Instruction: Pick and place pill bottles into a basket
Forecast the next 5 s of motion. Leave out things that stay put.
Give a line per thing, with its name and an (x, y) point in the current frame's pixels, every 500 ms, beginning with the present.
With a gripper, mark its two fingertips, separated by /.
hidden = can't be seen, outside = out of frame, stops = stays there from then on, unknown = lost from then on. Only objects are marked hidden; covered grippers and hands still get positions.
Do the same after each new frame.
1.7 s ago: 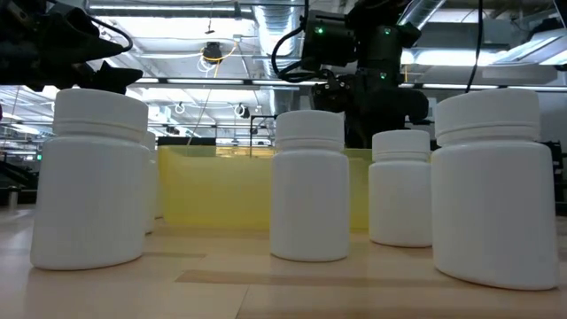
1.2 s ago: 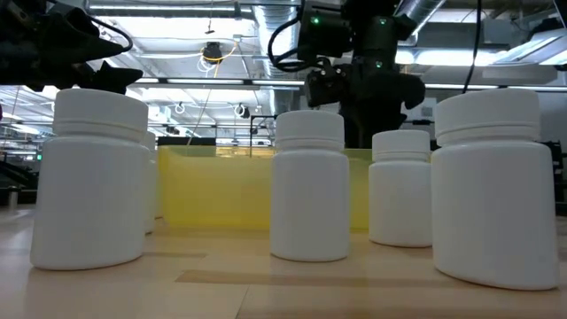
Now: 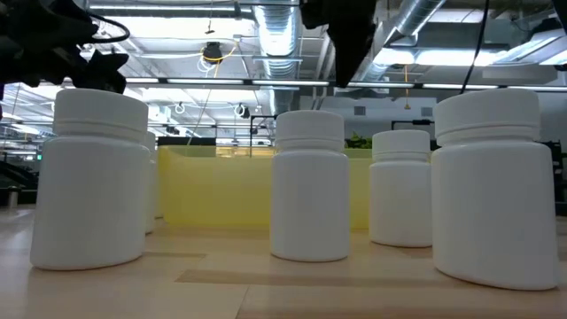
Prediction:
robot's left gripper: (125, 56)/(97, 32) (141, 61)/(122, 45) (151, 67)/(139, 57) stops
robot's right gripper: (339, 86)/(341, 89) (343, 97)/(345, 101) (369, 118)/(363, 124) (376, 143)/(368, 148) (380, 157)/(372, 161) (379, 168)/(371, 171) (375, 168)/(367, 171) (375, 168)/(367, 171) (375, 168)/(368, 171) (376, 168)/(367, 171) (387, 181)/(376, 182)

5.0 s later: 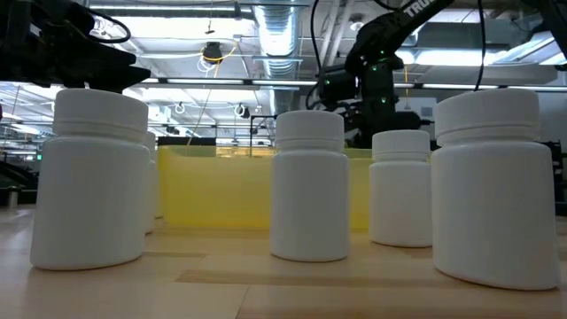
white pill bottle: hidden hidden hidden hidden hidden (359, 133) (358, 113) (357, 93) (359, 94) (363, 125) (368, 154)
robot's left gripper: (149, 71)/(136, 59) (149, 71)/(136, 59) (149, 71)/(136, 59) (149, 71)/(136, 58) (149, 71)/(136, 59) (147, 69)/(132, 56) (140, 63)/(120, 47) (135, 66)/(111, 50) stops
robot's right gripper: (387, 181)/(376, 182) (378, 182)/(369, 182) (377, 182)/(371, 182) (379, 181)/(373, 182) (366, 156)/(362, 157) (359, 114)/(354, 118) (360, 82)/(354, 90) (359, 54)/(354, 67) (362, 75)/(359, 87) (361, 110)/(358, 118) (374, 139)/(370, 144)

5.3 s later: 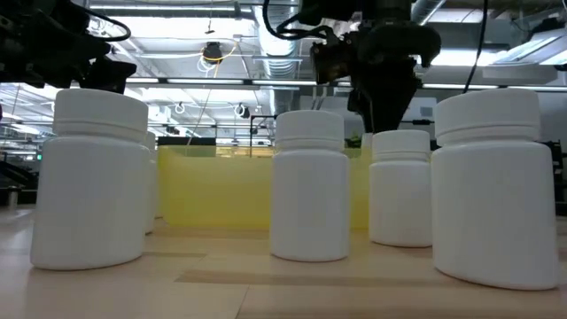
white pill bottle: (374, 169) (375, 181) hidden hidden hidden hidden hidden hidden hidden hidden hidden
robot's left gripper: (133, 67)/(109, 50) (133, 67)/(109, 50) (131, 65)/(106, 48) (131, 65)/(105, 48) (131, 65)/(105, 48) (131, 62)/(106, 44) (131, 62)/(106, 43) (137, 64)/(115, 49) (139, 67)/(119, 53) (152, 87)/(144, 76) (152, 88)/(143, 77)
robot's right gripper: (379, 151)/(373, 155) (376, 163)/(371, 166) (377, 174)/(369, 177) (382, 175)/(370, 179) (361, 140)/(350, 148) (309, 69)/(307, 81) (308, 84)/(308, 89) (308, 107)/(309, 109) (306, 127)/(306, 131) (309, 133)/(308, 137) (313, 154)/(310, 157)

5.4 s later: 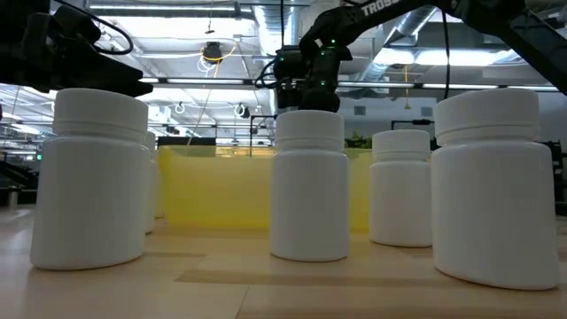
robot's left gripper: (152, 88)/(142, 77) (152, 88)/(142, 77) (152, 88)/(142, 77) (151, 88)/(141, 77) (151, 87)/(140, 76) (149, 84)/(137, 73) (139, 70)/(117, 56) (139, 69)/(117, 55) (138, 68)/(116, 53) (134, 65)/(110, 50) (133, 65)/(109, 49)
robot's right gripper: (307, 154)/(305, 156) (306, 153)/(304, 156) (300, 152)/(298, 155) (304, 173)/(302, 174) (304, 178)/(301, 178) (303, 178)/(301, 178) (309, 178)/(307, 178) (307, 159)/(305, 161) (302, 124)/(301, 128) (298, 110)/(294, 115) (280, 95)/(277, 102)

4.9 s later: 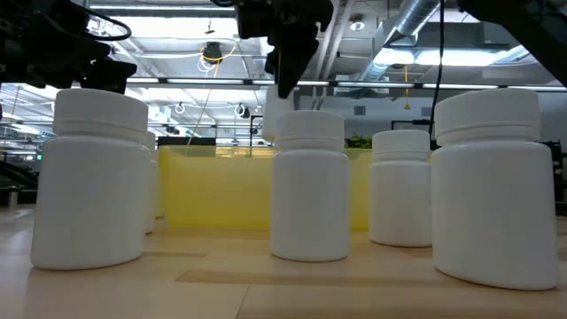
white pill bottle: (278, 114) (276, 105) (274, 115) (272, 124) (268, 129) (270, 158) (266, 166) hidden hidden hidden hidden
robot's right gripper: (282, 97)/(278, 104) (281, 85)/(277, 94) (283, 72)/(278, 84) (278, 97)/(273, 107) (273, 106)/(268, 115) (277, 132)/(270, 139) (274, 143)/(266, 149) (271, 143)/(262, 148) (272, 168)/(261, 171) (277, 171)/(264, 175) (278, 152)/(263, 159)

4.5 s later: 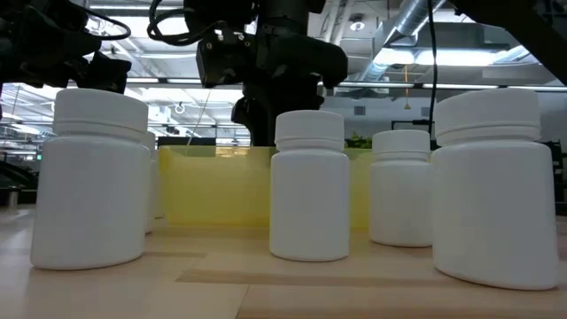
robot's right gripper: (277, 171)/(264, 175) (278, 152)/(263, 159) (304, 87)/(290, 98) outside/(319, 14) outside outside outside/(404, 26) (373, 51)/(418, 80) (376, 90)/(419, 107) (372, 105)/(412, 119) (374, 127)/(414, 138)

